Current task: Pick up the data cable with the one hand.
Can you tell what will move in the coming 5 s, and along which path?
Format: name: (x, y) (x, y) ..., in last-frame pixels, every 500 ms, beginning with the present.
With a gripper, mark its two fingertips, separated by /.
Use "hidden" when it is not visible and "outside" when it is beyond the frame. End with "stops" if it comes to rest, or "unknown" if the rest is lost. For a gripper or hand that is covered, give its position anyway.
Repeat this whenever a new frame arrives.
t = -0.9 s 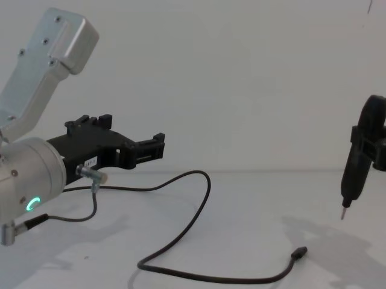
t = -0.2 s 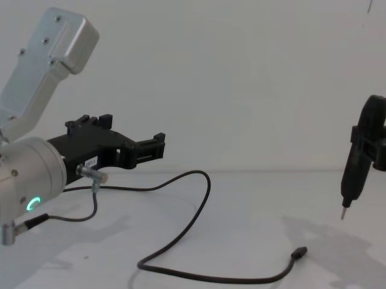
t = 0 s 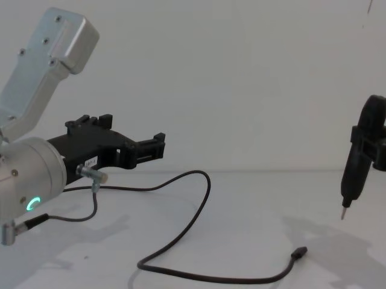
black data cable: (187, 228) (187, 228) (187, 228) (187, 228) (187, 228) (187, 228) (187, 228) (187, 228) (187, 228) (186, 228) (178, 225)
left gripper: (107, 120)/(160, 139) (108, 120)/(161, 139) (118, 124)/(170, 145) (143, 133)/(192, 159) (168, 152)/(211, 187) (189, 175)/(226, 219) (196, 208)/(231, 260) (219, 228)/(260, 283) (226, 244)/(265, 288) (232, 259)/(264, 288) (237, 268)/(252, 285)

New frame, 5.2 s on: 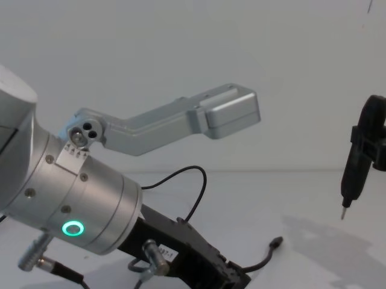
black data cable: (175, 224) (178, 222) (175, 214) (171, 208) (168, 206) stops
black voltage tester pen: (363, 152) (367, 141) (374, 112) (368, 93) (348, 95) (326, 105) (317, 109) (317, 116) (317, 119) (317, 118) (315, 116)
left gripper: (239, 272)/(246, 282) (249, 267)/(253, 276) (238, 245)/(241, 254) (225, 230)/(228, 240) (221, 225)/(223, 234) stops
right gripper: (356, 135)/(370, 132) (360, 125)/(375, 122) (369, 93)/(382, 92) (365, 71)/(377, 71) (345, 71)/(355, 72) (323, 81)/(332, 82) (314, 87)/(322, 88) (312, 96)/(321, 97) (313, 100)/(321, 100) (312, 98)/(321, 98) (311, 95)/(320, 96)

